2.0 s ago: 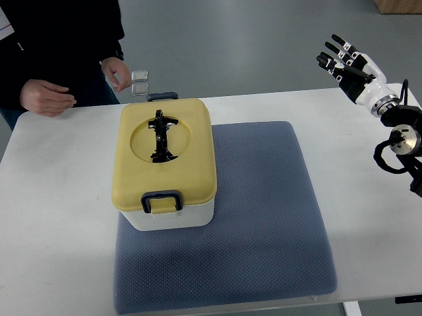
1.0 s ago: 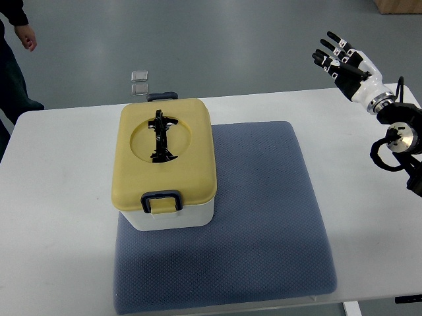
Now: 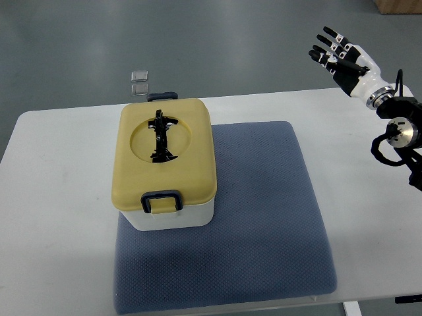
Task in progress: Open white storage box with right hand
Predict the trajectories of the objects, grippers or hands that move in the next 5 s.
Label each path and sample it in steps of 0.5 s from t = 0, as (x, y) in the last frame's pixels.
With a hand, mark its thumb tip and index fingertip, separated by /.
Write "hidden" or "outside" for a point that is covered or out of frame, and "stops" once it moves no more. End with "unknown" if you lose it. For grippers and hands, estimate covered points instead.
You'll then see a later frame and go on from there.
white and black robot hand: (312, 58)/(310, 52) (278, 66)/(258, 42) (244, 74)/(206, 31) (194, 70)/(137, 27) (175, 98)/(112, 63) (167, 114)/(101, 86) (171, 124)/(103, 103) (176, 135)/(112, 125) (176, 144)/(125, 142) (169, 141)/(136, 146) (168, 140)/(143, 145)

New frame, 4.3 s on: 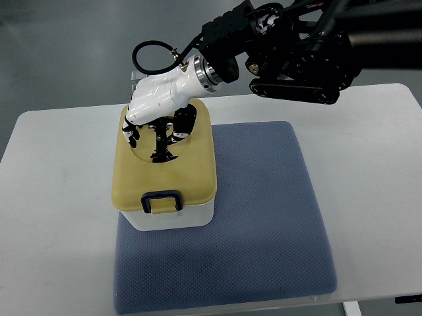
yellow lid with black handle: (164, 153) (164, 153) (164, 153) (164, 151) (163, 146) (176, 131) (222, 94) (257, 89) (280, 118) (291, 141) (285, 157)
white and black robot hand: (169, 142)/(134, 146) (168, 140)/(141, 145) (167, 139)/(148, 145) (167, 136)/(152, 142) (166, 129)/(149, 136) (179, 113)/(160, 120) (229, 71)/(210, 76) (267, 65)/(249, 68) (293, 97)/(275, 100) (306, 123)/(289, 125) (299, 138)/(282, 141)

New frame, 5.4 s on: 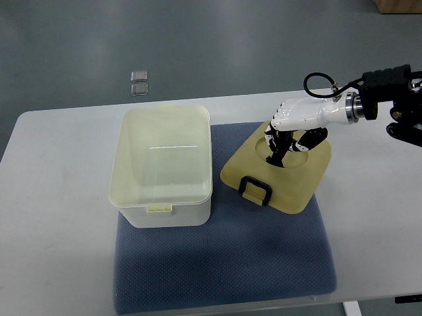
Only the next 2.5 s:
white and black robot hand: (291, 148)/(274, 151) (287, 130)/(267, 111) (283, 111)/(259, 71) (305, 83)/(288, 58) (329, 57)/(320, 49) (321, 68)/(313, 60)

